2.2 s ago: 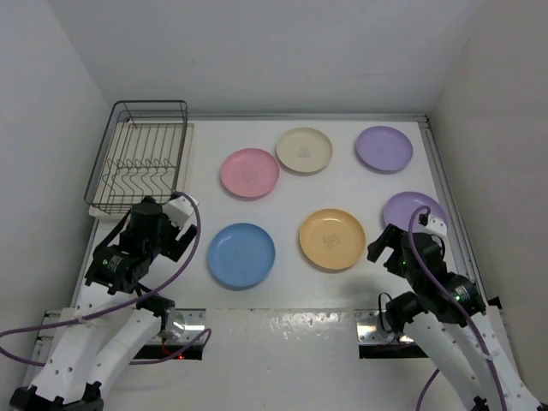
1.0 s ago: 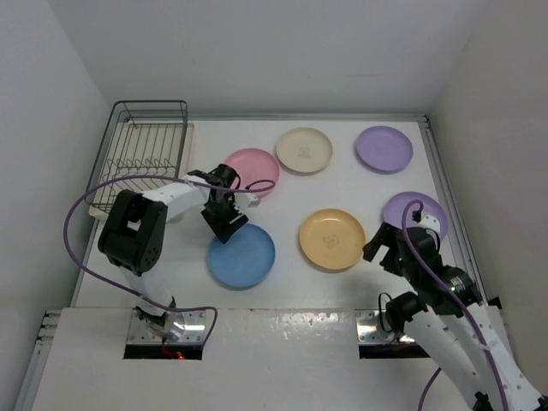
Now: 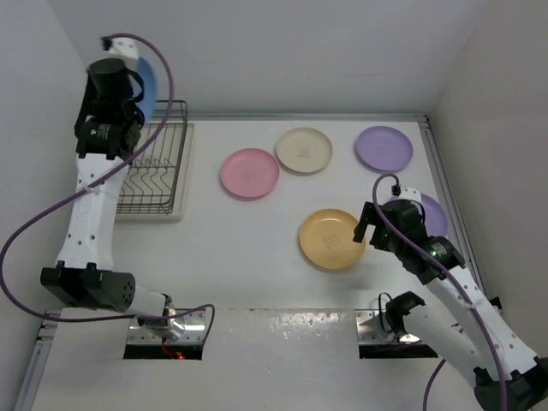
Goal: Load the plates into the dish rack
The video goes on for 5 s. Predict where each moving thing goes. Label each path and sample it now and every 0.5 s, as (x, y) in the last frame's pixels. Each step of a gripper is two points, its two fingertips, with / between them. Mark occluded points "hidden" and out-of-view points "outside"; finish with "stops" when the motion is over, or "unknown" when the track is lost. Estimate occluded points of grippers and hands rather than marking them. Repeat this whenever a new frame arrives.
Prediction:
blue plate: (140, 91) (85, 128) (97, 153) (107, 162) (111, 164) stops
purple plate: (414, 219) (414, 219) (414, 219) (414, 219) (414, 219) (410, 211) (373, 194) (273, 187) (221, 229) (193, 203) hidden
robot's left gripper: (94, 96)/(94, 96) (57, 129)/(57, 129) (76, 154)/(76, 154) (79, 163)/(96, 164) (72, 148)/(108, 151) (76, 149)/(114, 153) (130, 148)/(162, 163) (182, 170)/(199, 196) (196, 213)/(200, 221) (179, 197)/(181, 198) (95, 149)/(97, 149)
robot's right gripper: (357, 230)/(389, 236) (352, 217)/(385, 223) (353, 215)/(385, 224) (352, 224)/(383, 234) (416, 225)/(425, 255) (418, 243)/(419, 247) (420, 197)/(421, 198) (287, 206)/(288, 206) (248, 214)/(248, 213) (236, 220)/(263, 202) (294, 188)/(326, 181)

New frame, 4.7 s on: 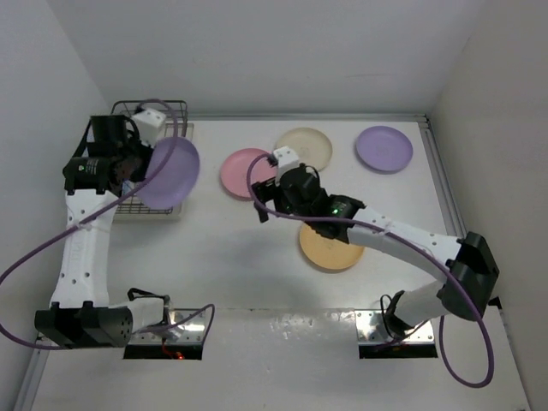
purple plate: (168, 173) hidden hidden hidden (118, 163) stops
orange plate: (332, 239) (332, 239) (332, 239) (332, 239) (332, 239) (316, 237) (262, 240) (243, 228) (232, 210) (198, 178) (162, 163)
robot's left gripper: (142, 167)/(143, 168) (93, 147)/(95, 148) (92, 144)/(93, 145) (103, 156)/(105, 156) (95, 164)/(123, 168) (134, 140)/(164, 150) (222, 184)/(237, 204) (226, 198)/(234, 212) (227, 208)/(227, 208) (130, 122)/(130, 122) (108, 143)/(108, 143)
robot's right gripper: (256, 202)/(286, 189) (302, 188)/(334, 183) (324, 181)/(358, 180) (337, 175)/(372, 177) (352, 201)/(385, 207) (349, 250)/(361, 254) (294, 229)/(295, 229) (279, 222)/(280, 222) (268, 224)/(287, 213) (280, 211)/(307, 201) (285, 204)/(313, 194)

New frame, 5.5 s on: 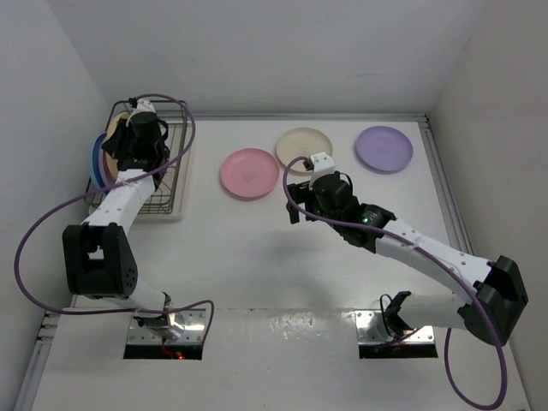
orange plate: (124, 147) (127, 160) stops
purple plate: (384, 149) (384, 149) (384, 149) (383, 145) (382, 152) (322, 169) (274, 201) (243, 177) (158, 133) (136, 151) (139, 159)
robot's left gripper: (105, 146)/(105, 146) (107, 158)/(120, 161) (111, 128)/(142, 136) (143, 142)/(170, 157) (164, 147)/(190, 162) (219, 156)/(238, 177) (247, 182)/(259, 202) (234, 182)/(235, 182) (121, 128)/(122, 128) (118, 157)/(119, 157) (125, 165)/(126, 165)
robot's right gripper: (289, 204)/(317, 195) (299, 201)/(330, 196) (379, 153)/(401, 173) (395, 155)/(408, 172) (401, 166)/(402, 166) (374, 145)/(375, 145) (305, 194)/(305, 194) (296, 199)/(316, 193) (304, 200)/(328, 193) (302, 187)/(327, 180) (303, 189)/(328, 182)

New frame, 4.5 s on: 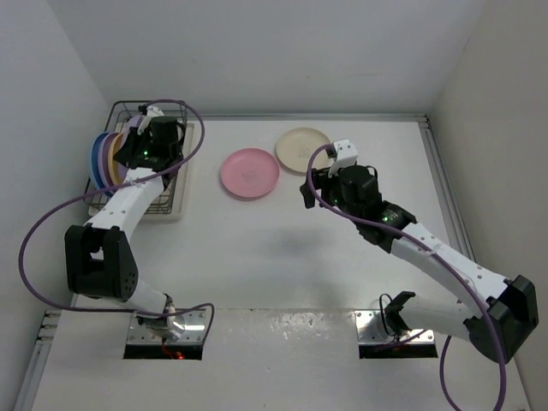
purple plate: (136, 151) (138, 159) (137, 165) stops
pink plate: (250, 173) (250, 173) (250, 173) (250, 173) (250, 173) (235, 156) (178, 132) (161, 139) (137, 140) (137, 156) (144, 162)
robot's left gripper: (118, 157)/(119, 157) (125, 165)/(126, 165) (112, 158)/(142, 159) (216, 147)/(240, 158) (222, 171)/(233, 174) (217, 153)/(217, 153) (144, 122)/(144, 122) (138, 126)/(138, 126) (114, 131)/(114, 131) (121, 142)/(121, 142) (117, 140)/(138, 152)
robot's right gripper: (302, 187)/(327, 180) (303, 189)/(328, 182) (305, 188)/(331, 181) (310, 184)/(337, 179) (320, 187)/(347, 184) (339, 193)/(366, 198) (358, 234)/(383, 246) (359, 236)/(385, 247) (361, 235)/(387, 247) stops

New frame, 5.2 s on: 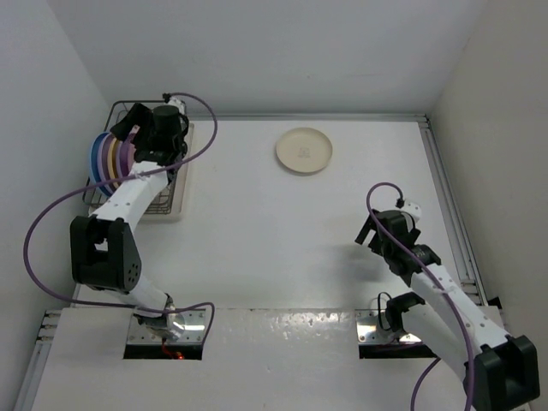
cream plate: (304, 150) (304, 150) (304, 150) (296, 153) (281, 191) (277, 205) (281, 205) (255, 192) (175, 131) (157, 149) (152, 158)
robot's left gripper: (114, 129)/(138, 141) (210, 108)/(236, 121) (199, 149)/(224, 158) (194, 153)/(219, 162) (226, 172)/(242, 181) (236, 176)/(248, 185) (240, 183)/(253, 195) (241, 192)/(241, 192) (139, 128)/(139, 128) (127, 147)/(127, 147) (130, 165)/(130, 165)
robot's right gripper: (362, 234)/(389, 246) (349, 204)/(377, 214) (325, 138)/(343, 149) (328, 161)/(328, 162) (307, 186)/(307, 186) (309, 194)/(309, 194) (312, 195)/(312, 195) (292, 200)/(313, 195) (301, 199)/(327, 196) (308, 203)/(335, 201) (312, 205)/(339, 203)

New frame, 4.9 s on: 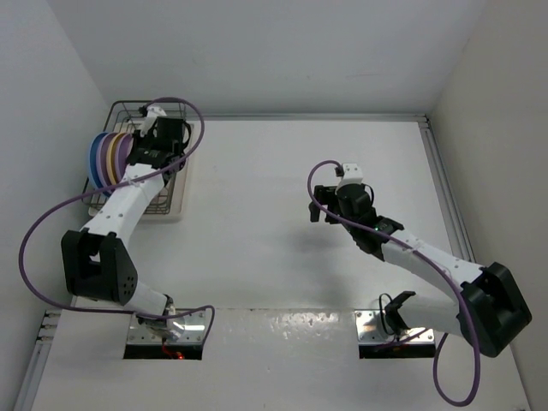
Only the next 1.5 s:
robot's left gripper: (129, 162)/(129, 162) (122, 181)/(148, 180) (155, 164)/(185, 182) (166, 237)/(185, 260)
robot's right gripper: (311, 205)/(338, 203) (314, 203)/(342, 201) (325, 210)/(356, 207) (340, 239)/(370, 242)

